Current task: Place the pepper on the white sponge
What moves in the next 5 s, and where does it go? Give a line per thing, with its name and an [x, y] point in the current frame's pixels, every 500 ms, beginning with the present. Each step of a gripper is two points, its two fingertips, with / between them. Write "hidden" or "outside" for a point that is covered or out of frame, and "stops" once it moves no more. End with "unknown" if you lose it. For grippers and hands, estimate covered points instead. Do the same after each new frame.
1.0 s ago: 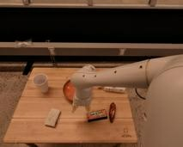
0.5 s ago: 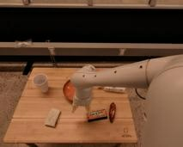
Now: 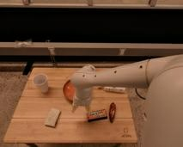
dark red pepper: [112, 112] [112, 112] [112, 112] [112, 112] [112, 112] [112, 112] [112, 112] [112, 112] [111, 113] [105, 111] [91, 109]
orange and black box: [97, 115] [97, 115] [97, 115] [97, 115] [97, 115] [97, 115] [97, 115] [97, 115] [97, 115] [94, 115] [93, 115]
robot's right gripper: [73, 112]/[90, 113] [73, 112]/[90, 113] [73, 112]/[90, 113] [78, 108]/[95, 109] [91, 104]/[106, 106] [99, 102]/[114, 106] [103, 105]/[118, 109] [105, 107]/[119, 111] [110, 111]/[113, 112] [107, 109]/[108, 109] [91, 106]/[92, 106]

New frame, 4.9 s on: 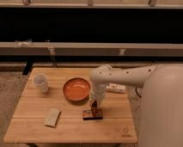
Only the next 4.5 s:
dark red pepper: [94, 108] [79, 110] [67, 113] [61, 115] [55, 118] [54, 117] [54, 116] [54, 115] stops
robot's right gripper: [94, 106]/[96, 106] [79, 108]/[80, 108] [66, 111]/[67, 111] [59, 113]/[60, 112] [52, 116]/[53, 116] [46, 118]/[53, 114] [43, 120]/[59, 110] [42, 120]/[59, 110] [41, 119]/[58, 108] [43, 117]/[60, 106]

